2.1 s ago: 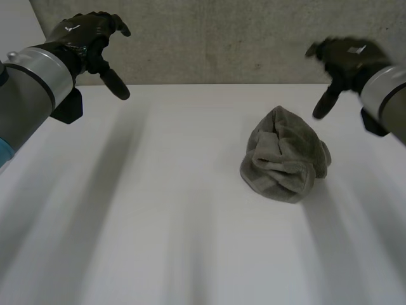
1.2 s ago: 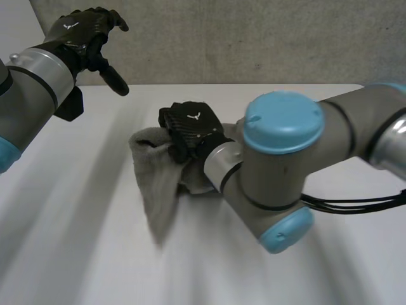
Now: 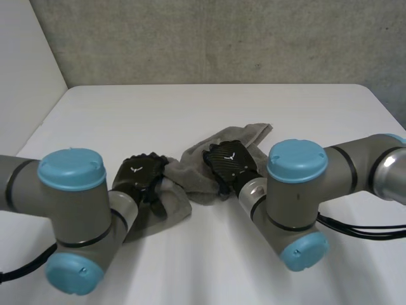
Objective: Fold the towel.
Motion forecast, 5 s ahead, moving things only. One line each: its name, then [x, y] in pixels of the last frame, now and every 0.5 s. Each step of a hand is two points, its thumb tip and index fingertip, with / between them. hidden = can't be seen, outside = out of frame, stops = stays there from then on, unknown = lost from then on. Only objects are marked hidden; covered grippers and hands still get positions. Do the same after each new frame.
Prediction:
gray towel: [193, 177] [200, 174] [206, 170] [213, 166] [202, 152] [222, 41] [193, 156] [164, 149] [161, 171] stops
left hand: [162, 216]/[167, 162] [162, 202]/[167, 158] [162, 187]/[167, 155] [161, 173]/[166, 151] [145, 126]/[152, 107] outside [131, 134]/[137, 122] [77, 116]/[85, 104] [95, 162]/[102, 117] [133, 237]/[148, 185] [135, 247]/[145, 205]
right hand: [224, 194]/[207, 159] [241, 179]/[226, 150] [257, 163]/[245, 141] [274, 147]/[264, 132] [277, 121]/[263, 107] outside [238, 141]/[223, 123] [163, 194]/[145, 162] [226, 170]/[200, 119] [258, 187]/[237, 151] [251, 184]/[236, 159]

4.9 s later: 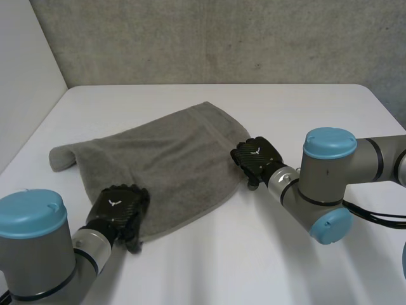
gray towel: [161, 171] [160, 168] [187, 149] [221, 163] [233, 180] [228, 155] [219, 63] [210, 86] [208, 134] [212, 135] [216, 135]
left hand: [135, 250]/[147, 203] [134, 234]/[141, 213] [107, 166]/[110, 149] [111, 172]/[115, 154] [117, 199]/[122, 183] [118, 150]/[123, 136] outside [123, 166]/[130, 151] [119, 167]/[124, 151] [123, 167]/[127, 151] [136, 166]/[140, 151]
right hand: [252, 187]/[235, 160] [248, 173]/[240, 157] [283, 135]/[275, 120] [311, 114]/[298, 101] [317, 125]/[302, 112] [307, 94]/[295, 80] outside [292, 165]/[278, 143] [298, 170]/[287, 150] [306, 167]/[298, 150] [313, 156]/[305, 140]

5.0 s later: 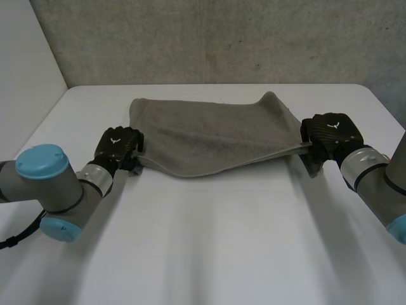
gray towel: [216, 135] [219, 127] [216, 135] [210, 124] [212, 121] [210, 60] [213, 86] [217, 131] [221, 148] [220, 158] [218, 160]
left hand: [136, 166]/[140, 151] [126, 150]/[129, 137] [110, 142]/[113, 129] [98, 115]/[101, 101] [80, 74]/[85, 60] outside outside [86, 130]/[93, 118] [100, 119]/[107, 107] [111, 132]/[119, 96] [113, 132]/[123, 89]
right hand: [313, 156]/[305, 140] [321, 153]/[314, 139] [317, 170]/[311, 159] [329, 132]/[323, 118] [349, 77]/[338, 61] outside outside [347, 121]/[338, 106] [339, 122]/[328, 109] [328, 136]/[314, 101] [329, 145]/[313, 98]

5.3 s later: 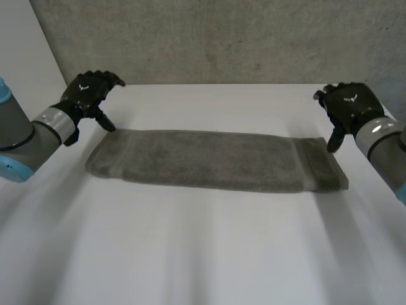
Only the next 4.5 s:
gray towel: [218, 161] [218, 161] [222, 161] [246, 164] [246, 167] [227, 168] [227, 168] [229, 171] [230, 174] [231, 175]
left hand: [112, 129]/[124, 85] [115, 157]/[120, 111] [114, 168]/[117, 121] [110, 166]/[112, 118] [111, 167]/[112, 118] [121, 172]/[126, 123] [150, 181]/[162, 131] [167, 167]/[178, 115] [184, 152]/[195, 99] [194, 144]/[205, 89]
right hand: [331, 149]/[315, 97] [330, 179]/[316, 142] [342, 187]/[332, 163] [357, 133]/[350, 112] [313, 126]/[301, 100] [257, 168]/[241, 140] [294, 192]/[283, 168] [285, 181]/[271, 145] [276, 170]/[259, 122] [270, 164]/[252, 109]

